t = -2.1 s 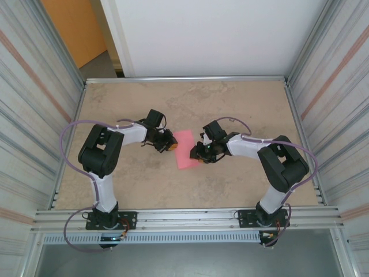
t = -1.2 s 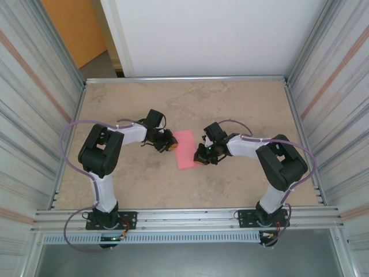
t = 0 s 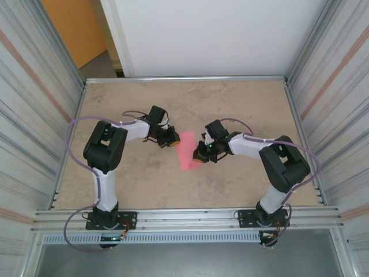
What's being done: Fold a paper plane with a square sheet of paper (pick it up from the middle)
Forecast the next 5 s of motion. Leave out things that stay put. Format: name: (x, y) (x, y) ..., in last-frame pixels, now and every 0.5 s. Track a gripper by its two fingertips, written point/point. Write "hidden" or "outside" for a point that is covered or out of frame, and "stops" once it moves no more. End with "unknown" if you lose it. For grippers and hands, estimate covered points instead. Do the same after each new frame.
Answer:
robot's left gripper: (179, 143)/(180, 142) (179, 143)/(180, 142) (179, 143)/(180, 142) (179, 143)/(180, 142) (179, 143)/(180, 142) (179, 143)/(180, 142) (179, 143)/(180, 142) (179, 143)/(180, 142) (179, 143)/(180, 142) (179, 143)/(180, 142) (173, 135)/(175, 133)
robot's right gripper: (193, 159)/(193, 159) (186, 154)/(186, 154) (184, 153)/(184, 153) (184, 154)/(184, 154) (184, 153)/(184, 154) (184, 154)/(184, 154) (184, 154)/(184, 154) (184, 155)/(184, 155) (183, 154)/(184, 155) (184, 155)/(184, 155) (180, 152)/(185, 155)

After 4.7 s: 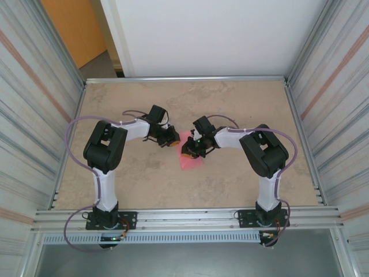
robot's left gripper: (178, 142)/(180, 141) (168, 134)/(170, 132) (174, 145)/(175, 144) (181, 154)/(181, 153) (180, 154)/(181, 154) (180, 154)/(181, 154) (181, 153)/(181, 153) (189, 163)/(190, 163) (187, 164)/(188, 164) stops
robot's right gripper: (182, 154)/(185, 155) (178, 152)/(185, 155) (183, 155)/(185, 155) (184, 155)/(184, 155) (183, 154)/(184, 154) (187, 149)/(187, 149) (190, 152)/(190, 153) stops

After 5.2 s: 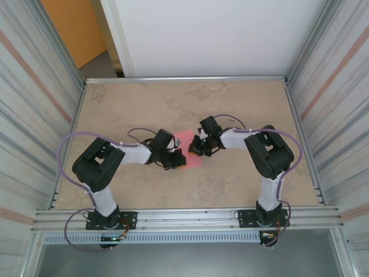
robot's left gripper: (186, 165)/(186, 165) (179, 171)/(180, 170) (183, 163)/(184, 163) (182, 165)/(182, 165) (182, 165)/(182, 165) (182, 165)/(182, 165) (182, 164)/(183, 164) (182, 165)/(182, 165) (182, 165)/(182, 165) (181, 154)/(184, 153) (179, 154)/(181, 152)
robot's right gripper: (190, 152)/(190, 152) (189, 152)/(190, 152) (189, 152)/(190, 152) (188, 148)/(190, 149) (183, 155)/(184, 155) (184, 159)/(184, 159) (184, 158)/(184, 158) (186, 156)/(186, 156) (199, 139)/(199, 139) (194, 145)/(200, 148) (193, 148)/(198, 151)

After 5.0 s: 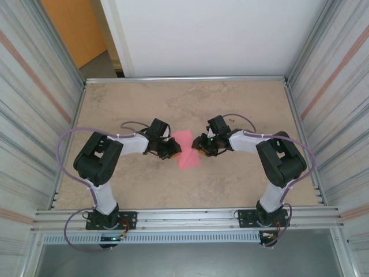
pink paper sheet: (186, 149) (186, 149) (186, 149) (186, 149) (186, 149) (187, 138) (190, 124) (188, 117) (185, 112) (184, 111) (178, 117)
robot's left gripper: (179, 154)/(181, 152) (179, 154)/(181, 153) (179, 154)/(181, 153) (179, 154)/(181, 153) (179, 154)/(181, 152) (178, 153)/(180, 152) (167, 134)/(173, 128) (172, 124)/(178, 115) (177, 118)/(179, 112) (178, 116)/(178, 114) (177, 118)/(177, 117)
robot's right gripper: (193, 148)/(198, 151) (190, 149)/(194, 152) (188, 149)/(191, 151) (188, 149)/(192, 152) (186, 150)/(189, 152) (187, 150)/(188, 151) (191, 129)/(192, 129) (190, 109)/(190, 109) (187, 110)/(188, 110) (188, 110)/(189, 111) (199, 112)/(201, 116)

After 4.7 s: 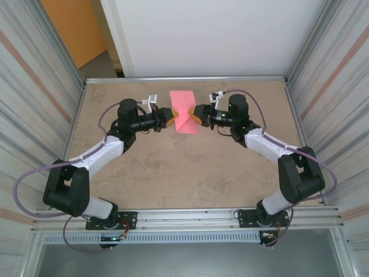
pink paper sheet: (184, 112) (174, 120) (166, 130) (171, 143) (171, 143) (176, 144) (182, 146) (189, 148) stops
robot's left gripper: (178, 116)/(178, 115) (173, 119)/(174, 119) (162, 129)/(164, 129) (175, 142)/(179, 143) (169, 142)/(180, 140) (141, 149)/(155, 138) (144, 147)/(157, 136) (155, 150)/(168, 140) (172, 163)/(182, 157) (174, 162)/(181, 158) (174, 163)/(181, 160)
robot's right gripper: (189, 112)/(190, 114) (209, 114)/(213, 118) (221, 120)/(226, 125) (228, 123)/(234, 128) (217, 129)/(223, 134) (171, 141)/(177, 143) (171, 147)/(177, 148) (191, 150)/(197, 152) (192, 147)/(196, 149) (192, 150)/(196, 152) (193, 150)/(196, 152)

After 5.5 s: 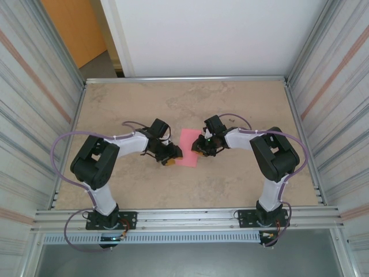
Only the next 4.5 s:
robot's left gripper: (175, 162)/(182, 159) (175, 163)/(181, 160) (177, 161)/(183, 158) (180, 153)/(183, 150) (182, 150)/(183, 150) stops
robot's right gripper: (193, 150)/(196, 152) (193, 150)/(196, 152) (193, 150)/(196, 152) (193, 150)/(196, 152) (193, 149)/(197, 152) (193, 139)/(205, 141) (183, 161)/(194, 152) (181, 163)/(189, 155) (181, 159)/(185, 155) (182, 157)/(183, 155)

